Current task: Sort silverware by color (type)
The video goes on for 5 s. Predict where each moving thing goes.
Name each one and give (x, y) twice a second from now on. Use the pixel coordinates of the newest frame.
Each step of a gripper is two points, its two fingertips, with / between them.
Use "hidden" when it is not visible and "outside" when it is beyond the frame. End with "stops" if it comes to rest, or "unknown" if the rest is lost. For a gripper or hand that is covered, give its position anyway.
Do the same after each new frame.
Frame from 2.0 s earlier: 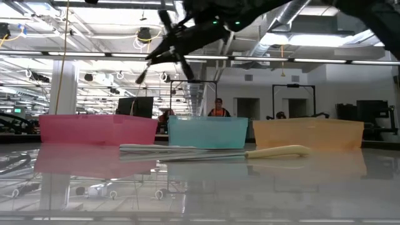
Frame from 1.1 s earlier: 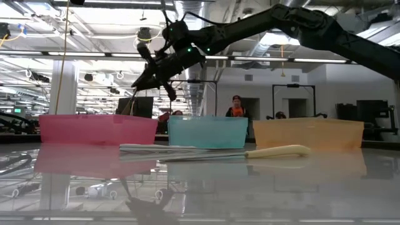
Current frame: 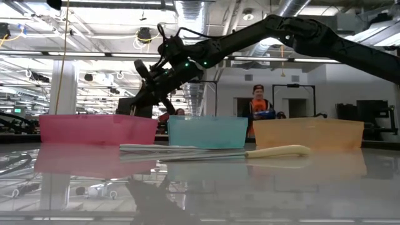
robot's right gripper: (130, 104)/(130, 104) (130, 104)/(131, 105) (127, 103)/(128, 104) (125, 101)/(127, 103) (124, 100)/(127, 103) (122, 97)/(128, 103) (136, 40)/(138, 47) outside/(179, 2) outside outside outside

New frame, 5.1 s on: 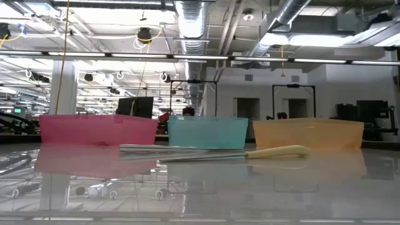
robot's left gripper: outside outside outside outside (104, 4)/outside (105, 7)/outside (104, 21)/(104, 14) (103, 23)/(104, 16) (103, 25)/(104, 18) stops
robot's right gripper: outside outside outside (188, 13)/(189, 27) (187, 47)/(187, 63) (187, 81)/(185, 90) (178, 98)/(175, 103) (169, 145)/(167, 144) (162, 183)/(165, 181) (163, 184)/(165, 181) (159, 179)/(161, 179)

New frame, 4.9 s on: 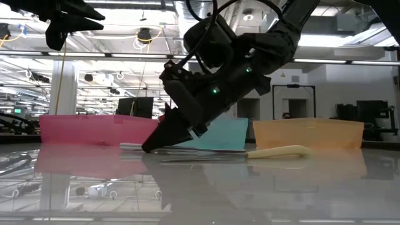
pale blue-gray knife: (179, 149) (176, 148) (171, 147) (157, 122) (152, 104) (151, 93) (160, 85) (175, 80) (191, 75) (205, 75) (207, 94)
robot's right gripper: (161, 182)/(163, 181) (144, 165)/(146, 166) (133, 151)/(136, 152) (114, 118)/(116, 119) (110, 101)/(112, 102) (112, 89)/(115, 90) (125, 84)/(128, 86) (160, 74)/(162, 75) (177, 61)/(178, 62) (178, 78)/(179, 78) (180, 97)/(181, 97)

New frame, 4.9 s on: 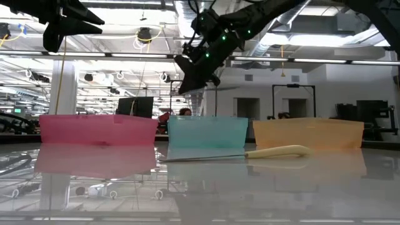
pale blue-gray knife: (206, 90) (214, 112) (211, 112) (208, 111) (207, 111) (207, 111) (208, 112) (209, 113) hidden hidden hidden
robot's left gripper: (102, 31)/(103, 25) (102, 31)/(103, 25) (102, 31)/(103, 25) (102, 32)/(103, 26) (101, 33)/(103, 27) (101, 34)/(102, 28) (101, 34)/(102, 28) (100, 37)/(102, 31) (99, 38)/(101, 32) (98, 40)/(100, 35) (98, 40)/(100, 35)
robot's right gripper: (179, 92)/(181, 93) (185, 115)/(187, 115) (185, 116)/(187, 117) (184, 110)/(186, 110) (185, 111)/(187, 112) (184, 110)/(186, 111) (186, 109)/(188, 110) (191, 112)/(193, 113) (180, 96)/(182, 97) (180, 114)/(182, 115) (177, 121)/(180, 122)

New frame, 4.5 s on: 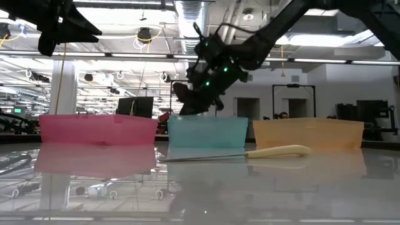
robot's right gripper: (180, 114)/(182, 115) (177, 121)/(180, 122) (175, 120)/(181, 122) (154, 80)/(160, 84) outside outside outside (287, 6)/(272, 21) (266, 56)/(254, 70) (265, 68)/(255, 80) (275, 74)/(259, 87)

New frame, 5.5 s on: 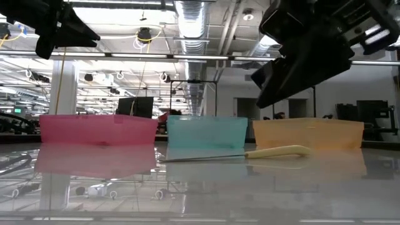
knife with cream-yellow handle: (241, 154) (241, 154) (240, 154) (240, 154) (244, 152) (242, 151) (230, 133) (235, 91) (244, 61) (264, 67) (272, 76)
robot's right gripper: (284, 93)/(264, 104) (284, 130)/(270, 133) (285, 147)/(272, 149) (275, 166)/(269, 165) (279, 170)/(275, 170) (263, 157)/(261, 158) (242, 138)/(241, 139) (238, 85)/(238, 87) (246, 61)/(247, 62) (265, 67)/(267, 68) (280, 84)/(282, 84)

